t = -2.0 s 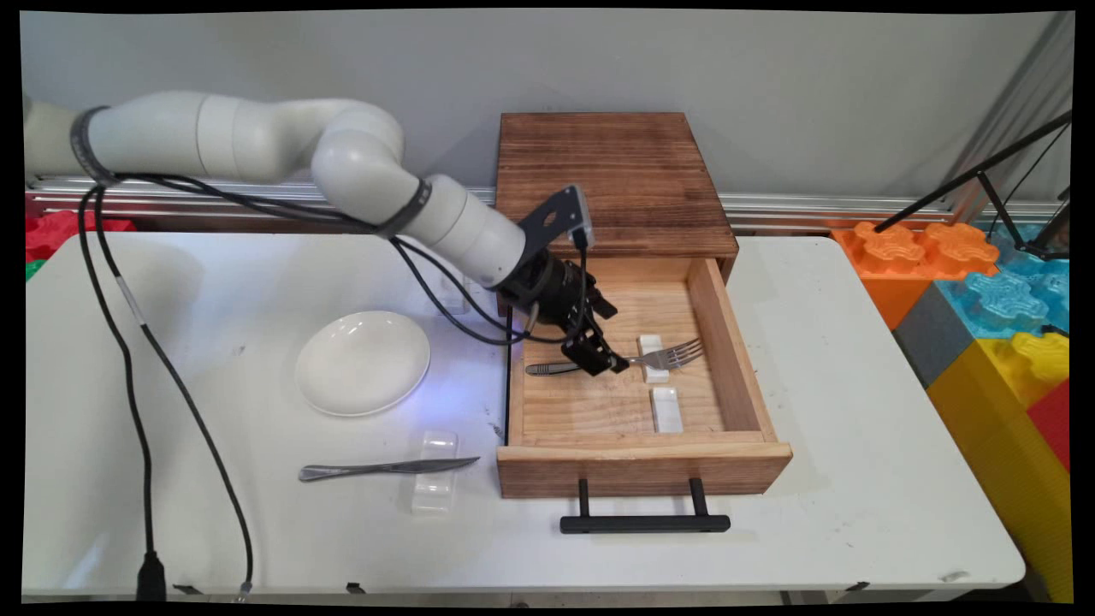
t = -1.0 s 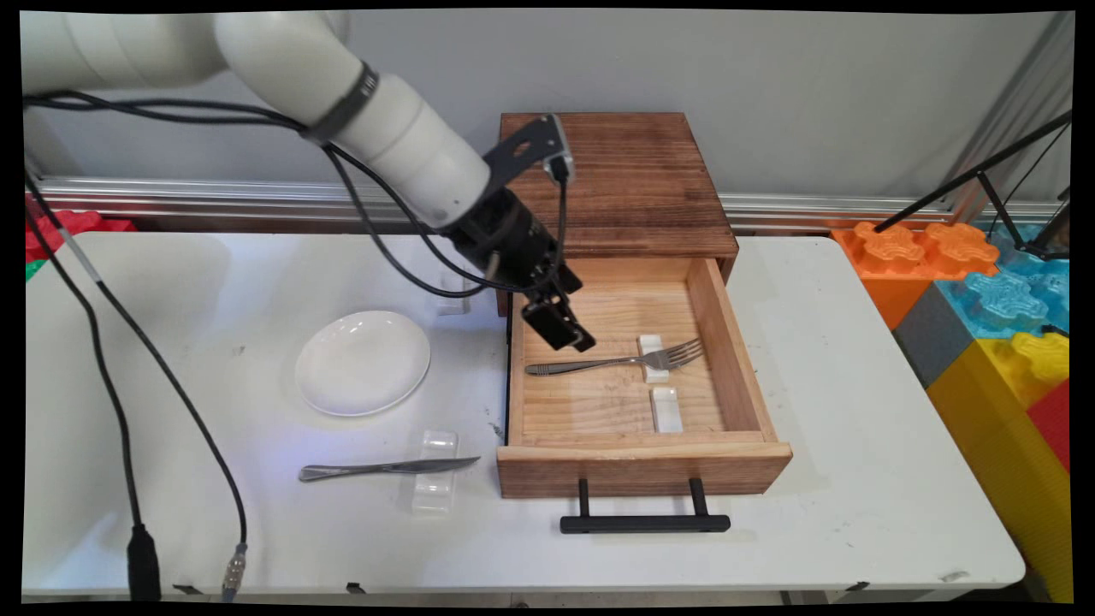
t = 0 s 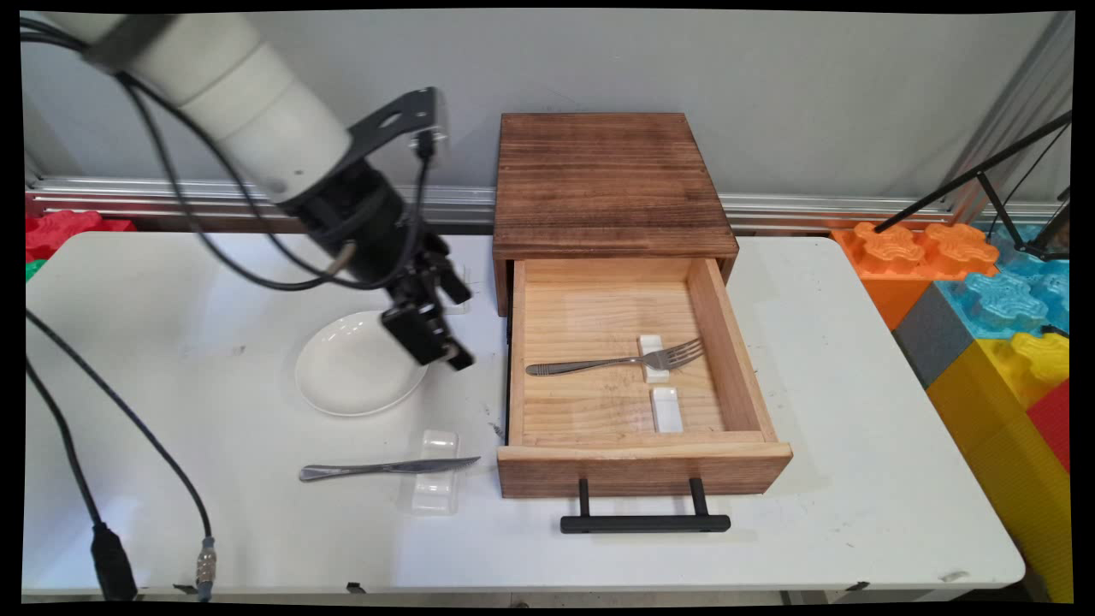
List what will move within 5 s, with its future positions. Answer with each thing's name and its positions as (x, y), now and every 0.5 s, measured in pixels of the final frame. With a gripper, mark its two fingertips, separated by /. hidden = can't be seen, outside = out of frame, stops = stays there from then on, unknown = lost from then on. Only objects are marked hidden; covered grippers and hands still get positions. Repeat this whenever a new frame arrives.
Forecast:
black robot gripper: (467, 363)/(465, 296) (424, 400)/(429, 330) (382, 437)/(392, 364) (348, 471)/(363, 396) (349, 490)/(364, 414) (356, 496)/(370, 422) (367, 495)/(379, 423) (373, 491)/(384, 430) (378, 486)/(386, 441) (384, 473)/(387, 458) (378, 472)/(380, 460)

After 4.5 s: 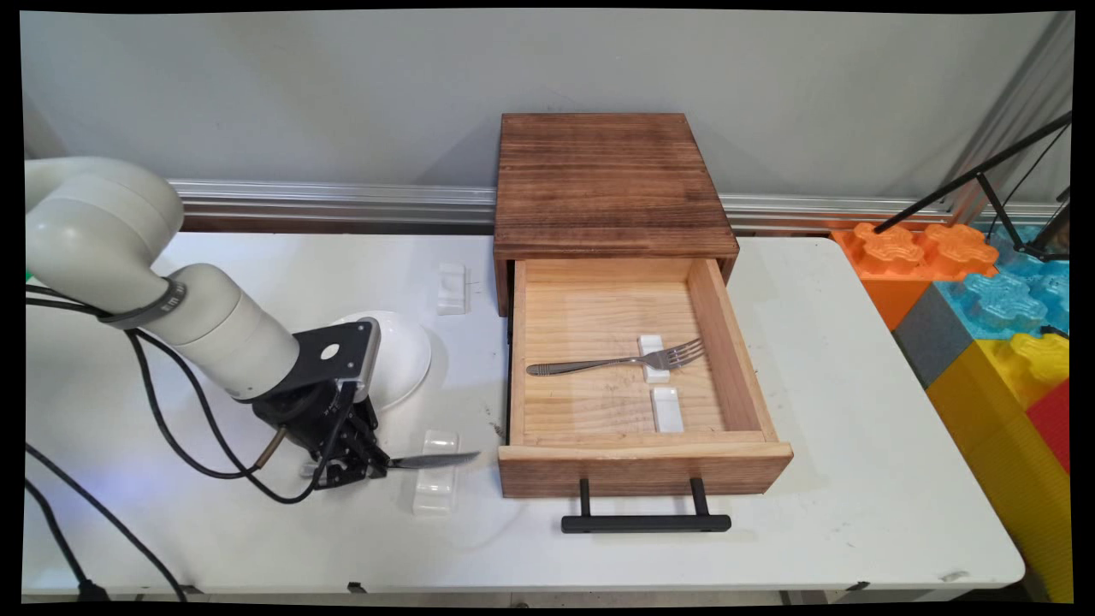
silver table knife: (390, 464) (384, 463) (376, 447) (369, 407) (392, 373) (444, 347) (501, 345) (557, 346) (593, 352) (623, 362) (627, 375)
black robot gripper: (385, 471)/(387, 460) (377, 471)/(379, 459) (366, 455)/(370, 443) (360, 417)/(364, 403) (383, 383)/(385, 370) (435, 359)/(436, 345) (491, 357)/(492, 343) (547, 360)/(547, 346) (584, 366)/(583, 350) (615, 376)/(613, 360) (620, 388)/(617, 374)

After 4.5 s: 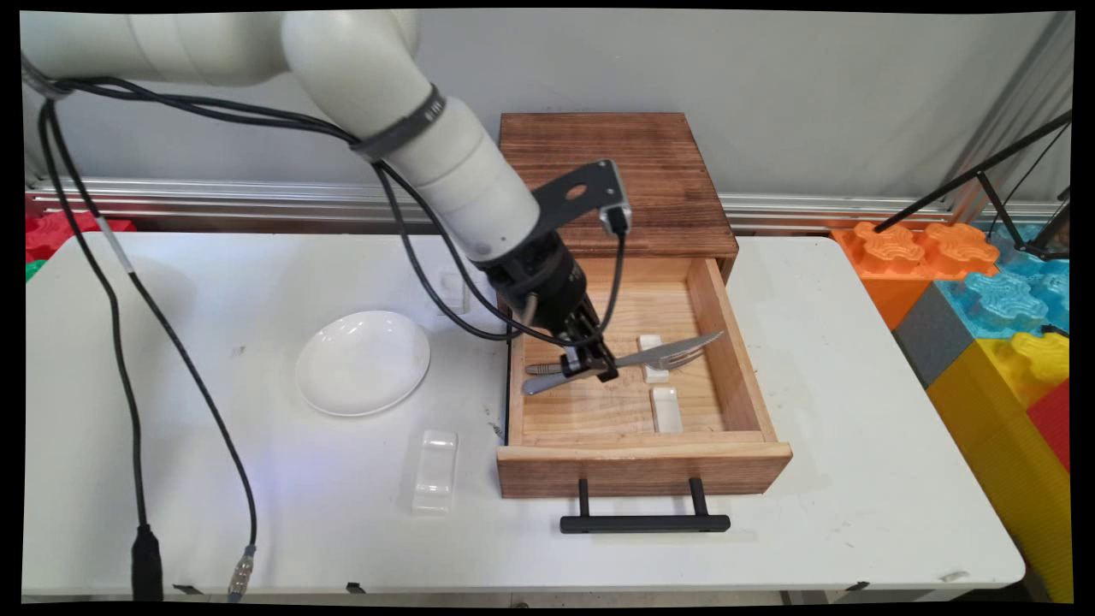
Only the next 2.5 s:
silver table knife: (623, 361) (627, 375) (631, 388) (631, 400) (628, 411) (626, 419)
black robot gripper: (614, 375)/(613, 359) (619, 388)/(617, 373) (624, 400)/(621, 386) (625, 411)/(621, 397) (622, 419)/(619, 407) (619, 426)/(618, 414)

